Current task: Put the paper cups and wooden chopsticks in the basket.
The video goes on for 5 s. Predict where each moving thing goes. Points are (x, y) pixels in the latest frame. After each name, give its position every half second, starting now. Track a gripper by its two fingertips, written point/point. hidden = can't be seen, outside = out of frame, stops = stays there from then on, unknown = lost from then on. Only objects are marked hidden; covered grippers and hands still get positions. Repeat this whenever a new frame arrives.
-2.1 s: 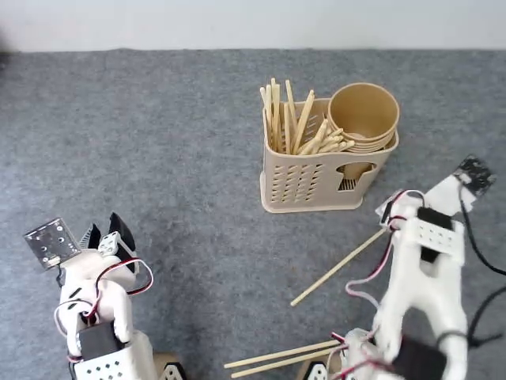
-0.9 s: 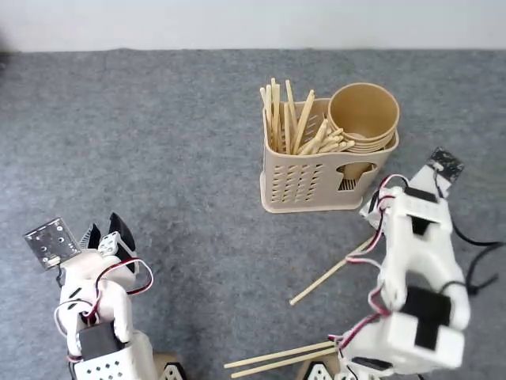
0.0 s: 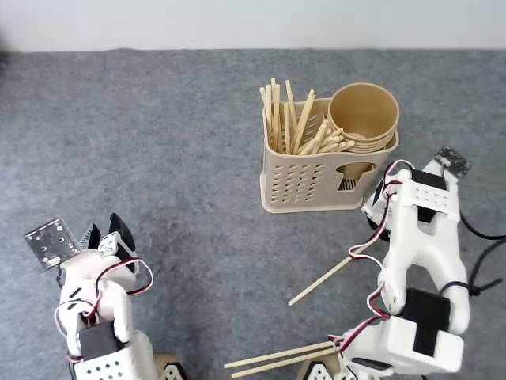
wooden chopstick: (351, 256) (351, 256) (357, 254) (381, 243) (395, 194) (367, 117) (347, 130) (326, 143) (309, 154) stops
left gripper: (94, 224)/(114, 212) (94, 224)/(114, 212) (94, 224)/(114, 212) (94, 224)/(114, 212) (94, 224)/(114, 212) (95, 225)/(115, 214) (95, 225)/(115, 214) (95, 225)/(115, 214) (95, 225)/(115, 214) (84, 226)/(103, 215) (71, 228)/(90, 215)
right gripper: (379, 230)/(387, 237) (378, 230)/(384, 236) (384, 227)/(389, 232) (408, 212)/(413, 217) (420, 159)/(427, 164) (387, 75)/(398, 80) (355, 104)/(373, 103) (322, 132)/(347, 127) (292, 180)/(321, 167) (279, 250)/(300, 232) (267, 313)/(280, 291)

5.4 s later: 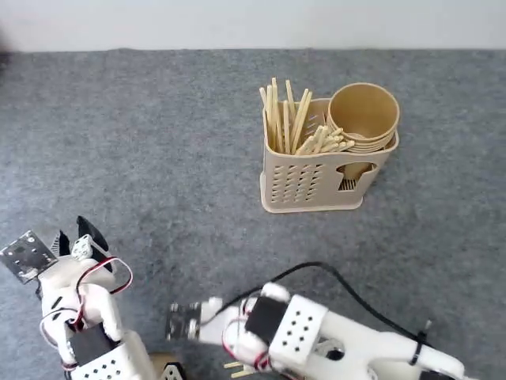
wooden chopstick: (300, 350) (300, 350) (300, 350) (304, 338) (309, 323) (315, 308) (313, 282) (296, 218) (280, 102) (304, 67) (308, 115)
wooden chopstick: (307, 357) (307, 357) (305, 356) (308, 343) (312, 326) (318, 311) (316, 285) (299, 222) (283, 104) (307, 70) (311, 116)
right gripper: (258, 363)/(264, 338) (259, 375)/(261, 351) (261, 368)/(262, 356) (263, 349)/(264, 341) (266, 327)/(267, 320) (265, 306)/(267, 300) (255, 276)/(258, 270) (229, 203)/(233, 198) (245, 54)/(256, 47) (295, 20)/(311, 17) (316, 49)/(342, 43)

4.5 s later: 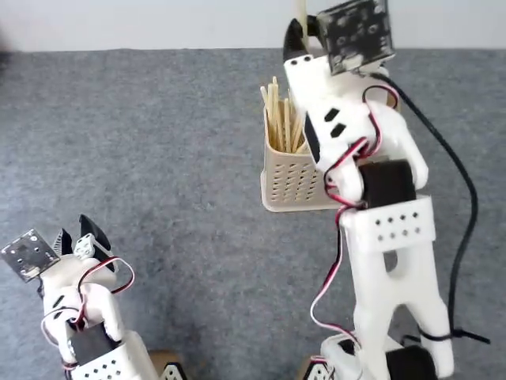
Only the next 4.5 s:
wooden chopstick: (304, 67) (308, 115) (311, 153) stops
wooden chopstick: (307, 70) (311, 116) (315, 154) stops
left gripper: (63, 229)/(81, 215) (63, 229)/(81, 215) (69, 226)/(87, 212) (107, 220)/(127, 210) (144, 218)/(166, 213) (146, 222)/(167, 217) (146, 224)/(158, 222) (148, 240)/(152, 240) (149, 255)/(154, 255) (149, 259)/(154, 258)
right gripper: (295, 20)/(311, 17) (316, 49)/(342, 43) (332, 93)/(366, 86) (347, 167)/(380, 164) (362, 213)/(392, 214) (348, 227)/(365, 228) (343, 238)/(350, 238) (339, 249)/(344, 249) (336, 267)/(340, 267) (334, 274)/(339, 274)

